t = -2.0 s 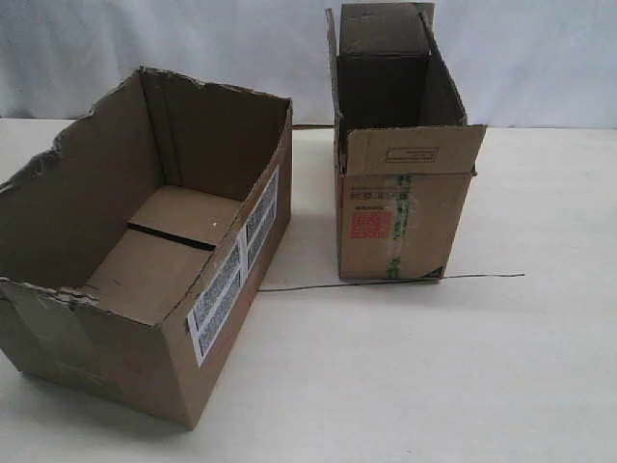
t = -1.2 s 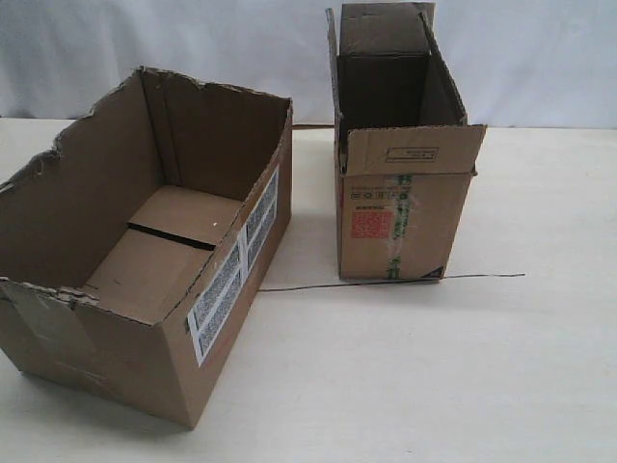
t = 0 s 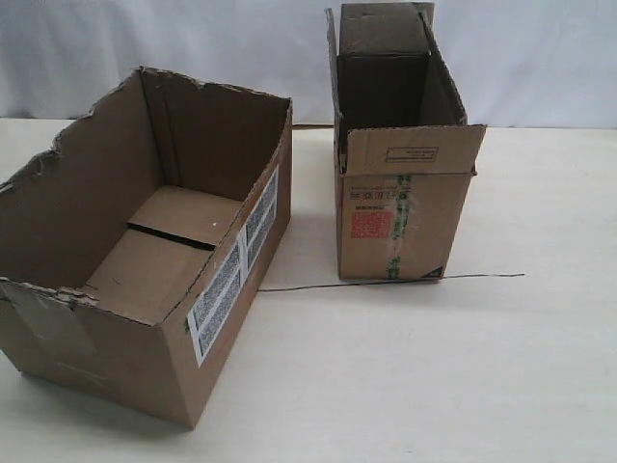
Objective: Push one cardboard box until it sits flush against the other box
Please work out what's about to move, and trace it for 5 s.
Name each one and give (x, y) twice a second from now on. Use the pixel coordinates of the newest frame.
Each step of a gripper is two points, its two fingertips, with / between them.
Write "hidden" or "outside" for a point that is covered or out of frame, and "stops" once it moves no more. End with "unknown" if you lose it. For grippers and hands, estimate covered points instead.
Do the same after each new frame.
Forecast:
wide open cardboard box: (145, 245) (145, 245) (150, 239) (204, 189) (210, 179) (215, 170) (221, 160) (223, 160) (231, 160) (239, 160) (243, 160)
black robot gripper: outside outside (66, 328)/(46, 351) (170, 268)/(161, 287) (145, 207)/(138, 226) (121, 146)/(115, 164) (96, 85)/(92, 102) (64, 145)/(62, 160) (119, 153)/(118, 171) (132, 147)/(129, 165) (139, 148)/(135, 166)

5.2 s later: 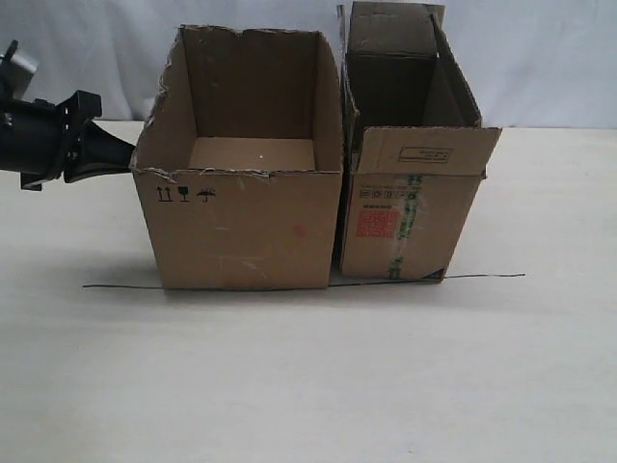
black robot gripper: (140, 150)/(135, 169) (204, 199)/(195, 218) (268, 249)/(256, 268) (293, 233)/(281, 252) (273, 215)/(259, 236) outside outside outside outside outside outside

